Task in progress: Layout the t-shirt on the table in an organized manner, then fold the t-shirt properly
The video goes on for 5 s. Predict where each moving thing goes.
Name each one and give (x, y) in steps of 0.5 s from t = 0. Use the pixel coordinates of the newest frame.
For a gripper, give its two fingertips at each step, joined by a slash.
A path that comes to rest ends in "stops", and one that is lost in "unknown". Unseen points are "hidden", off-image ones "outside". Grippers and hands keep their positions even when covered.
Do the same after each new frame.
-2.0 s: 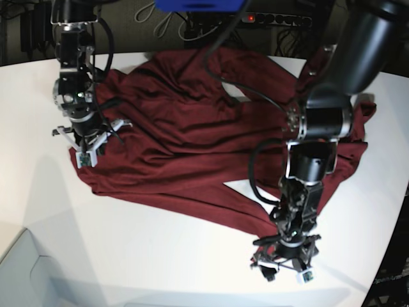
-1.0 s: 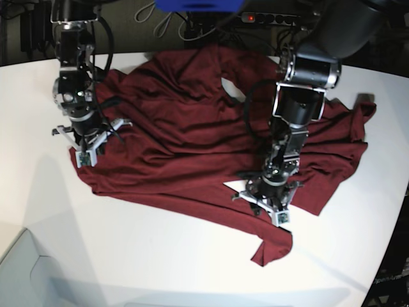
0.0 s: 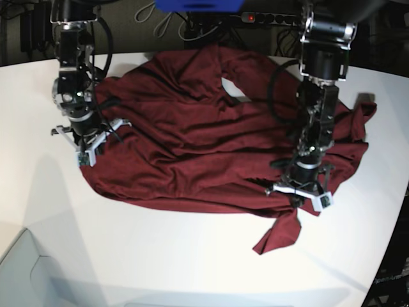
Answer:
robot's left gripper: (293, 209)/(292, 210) (289, 171)/(287, 172) (317, 197)/(303, 203) (315, 206)/(304, 215) (305, 203)/(295, 209) (301, 205)/(301, 205) (300, 231)/(300, 232) (321, 238)/(321, 238) (337, 241)/(337, 242) (332, 232)/(332, 232) (305, 242)/(305, 242)

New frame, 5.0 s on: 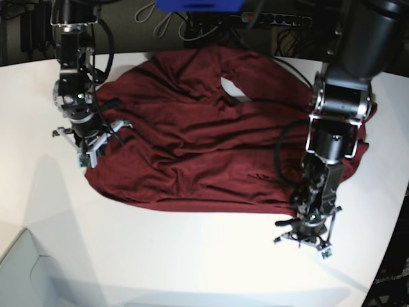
robot's left gripper: (305, 242)/(305, 242) (315, 253)/(301, 260) (309, 220)/(295, 226) (314, 213)/(299, 219) (301, 199)/(287, 203) (303, 209)/(291, 212) (300, 212)/(299, 212) (321, 244)/(321, 245) (344, 246)/(343, 247) (356, 263)/(353, 265) (359, 250)/(346, 259)

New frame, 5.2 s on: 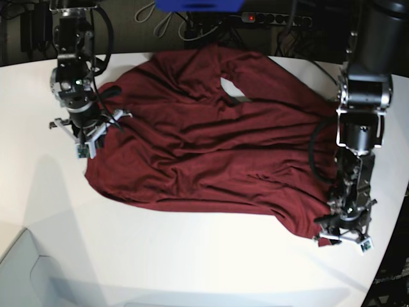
dark red long-sleeved t-shirt: (223, 139) (223, 139) (235, 140) (215, 149) (204, 151) stops
robot's left gripper: (349, 236)/(336, 244) (334, 184)/(323, 189) (357, 172)/(357, 172) (352, 181)/(351, 181) (345, 198)/(344, 198) (330, 193)/(330, 194) (342, 190)/(342, 191) (346, 217)/(345, 218) (340, 202)/(340, 202) (361, 208)/(361, 208) (343, 223)/(342, 224)
robot's right gripper: (101, 148)/(100, 148) (106, 159)/(104, 159) (131, 178)/(130, 178) (102, 198)/(101, 198) (112, 211)/(111, 211) (154, 214)/(153, 214) (147, 219)/(145, 219) (134, 234)/(133, 234) (133, 181)/(132, 181) (123, 160)/(122, 160) (99, 175)/(98, 175)

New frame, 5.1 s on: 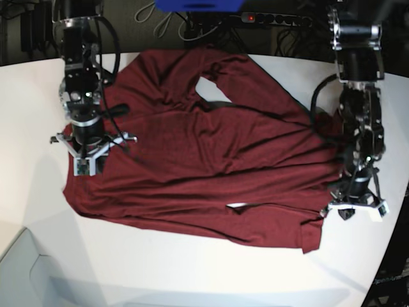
dark red long-sleeved t-shirt: (202, 152) (202, 152) (202, 152) (202, 152) (206, 151) (217, 148) (220, 153) (221, 160) (222, 165) stops
robot's left gripper: (344, 220)/(343, 220) (350, 140)/(341, 145) (361, 111)/(346, 119) (360, 106)/(347, 114) (367, 114)/(367, 114) (395, 114)/(394, 115) (382, 99)/(382, 99) (383, 128)/(382, 128) (374, 166)/(373, 167) (374, 150)/(369, 165) (357, 120)/(351, 133)
robot's right gripper: (100, 172)/(98, 172) (109, 147)/(107, 147) (119, 138)/(111, 139) (119, 136)/(111, 137) (120, 134)/(112, 135) (121, 130)/(113, 131) (121, 134)/(114, 135) (109, 164)/(102, 164) (106, 191)/(99, 191) (104, 168)/(96, 169) (109, 127)/(101, 128)

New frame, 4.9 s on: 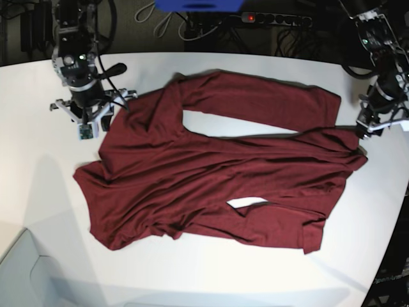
robot's left gripper: (370, 129)/(364, 142) (341, 106)/(333, 118) (338, 105)/(338, 105) (342, 124)/(342, 124) (364, 120)/(364, 120) (365, 117)/(365, 117) (365, 116)/(365, 116) (363, 116)/(363, 117) (363, 119)/(363, 119) stops
robot's right gripper: (109, 132)/(101, 133) (111, 123)/(103, 124) (111, 119)/(103, 120) (112, 121)/(104, 122) (117, 120)/(109, 121) (179, 103)/(171, 106) (202, 100)/(183, 109) (214, 95)/(196, 104) (216, 95)/(197, 104) (211, 95)/(201, 100) (211, 95)/(199, 101)

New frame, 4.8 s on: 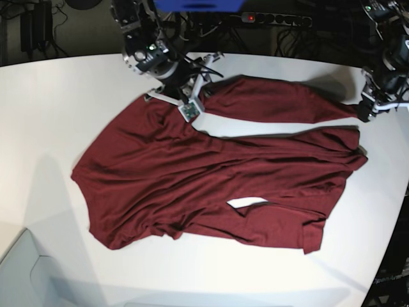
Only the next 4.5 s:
robot's left gripper: (363, 121)/(363, 121) (363, 121)/(363, 121) (363, 121)/(363, 121) (364, 121)/(364, 121) (364, 121)/(364, 121) (364, 121)/(364, 121) (364, 121)/(364, 121) (362, 115)/(362, 115) (359, 101)/(359, 101) (364, 111)/(364, 111)
robot's right gripper: (211, 95)/(201, 101) (212, 92)/(198, 100) (204, 93)/(201, 95) (207, 90)/(198, 95) (206, 89)/(192, 97) (203, 88)/(193, 94) (200, 86)/(196, 89) (197, 96)/(196, 96) (191, 106)/(189, 107) (172, 120)/(170, 121)

